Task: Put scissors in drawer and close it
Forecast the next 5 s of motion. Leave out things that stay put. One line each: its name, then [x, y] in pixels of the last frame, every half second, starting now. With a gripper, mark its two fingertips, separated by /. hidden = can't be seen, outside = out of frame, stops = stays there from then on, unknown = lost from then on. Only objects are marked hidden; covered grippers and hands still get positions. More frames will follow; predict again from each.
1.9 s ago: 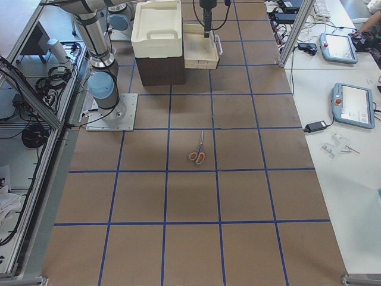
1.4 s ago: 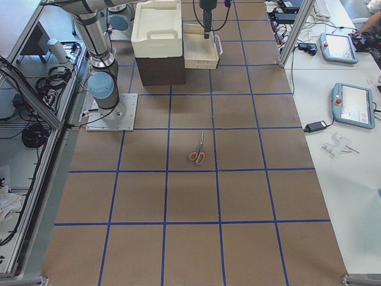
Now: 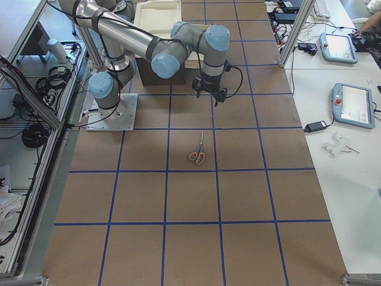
orange-handled scissors: [199, 150] [199, 150] [199, 150] [199, 150] [199, 150] [199, 150] [199, 150] [201, 149] [206, 137] [211, 105] [208, 64]
robot's right gripper: [199, 97]/[216, 105] [196, 125]/[215, 127] [192, 137]/[210, 138] [191, 142]/[208, 145] [192, 144]/[209, 147] [194, 147]/[208, 150] [197, 149]/[203, 150] [200, 149]/[205, 150] [208, 130]/[215, 130] [213, 83]/[220, 84] [210, 51]/[216, 52]

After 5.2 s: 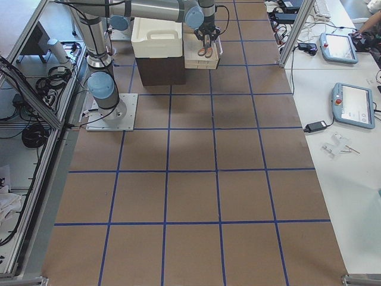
orange-handled scissors: [206, 46] [200, 43] [194, 41] [194, 44] [195, 46] stops
robot's left gripper: outside outside outside outside outside outside [219, 6]/[224, 11] [229, 27]/[234, 33] [230, 43]/[233, 51] [225, 50]/[228, 59] [220, 53]/[222, 62]
robot's right gripper: [205, 46]/[210, 46] [195, 38]/[200, 38] [192, 40]/[197, 40] [192, 44]/[197, 43] [196, 40]/[207, 41] [204, 37]/[221, 40] [206, 53]/[220, 59] [200, 42]/[211, 53] [191, 23]/[195, 35] [188, 23]/[190, 33] [190, 24]/[192, 34]

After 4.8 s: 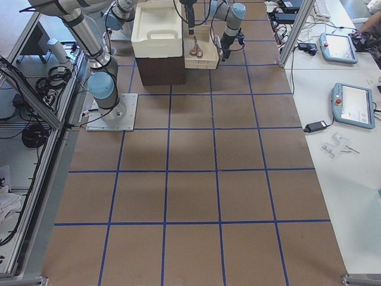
orange-handled scissors: [196, 48] [195, 48] [193, 48] [189, 47] [187, 47] hidden hidden hidden hidden hidden hidden
wooden drawer with white handle: [201, 46] [200, 46] [198, 46] [193, 46] [186, 46] [176, 45] [169, 45] stops
robot's left gripper: [222, 52]/[225, 61] [219, 52]/[221, 62] [217, 49]/[219, 58] [215, 45]/[217, 54] [208, 43]/[209, 53] [195, 40]/[195, 50] [189, 38]/[189, 48] [198, 37]/[199, 47] [208, 22]/[210, 31] outside/[201, 8] outside
robot's right gripper: [189, 24]/[191, 34] [190, 24]/[192, 34] [190, 22]/[192, 33] [189, 22]/[192, 32] [190, 22]/[192, 33] [189, 22]/[192, 33] [189, 22]/[192, 32] [189, 21]/[192, 32] [188, 20]/[190, 31] [187, 19]/[189, 29] [186, 17]/[188, 27]

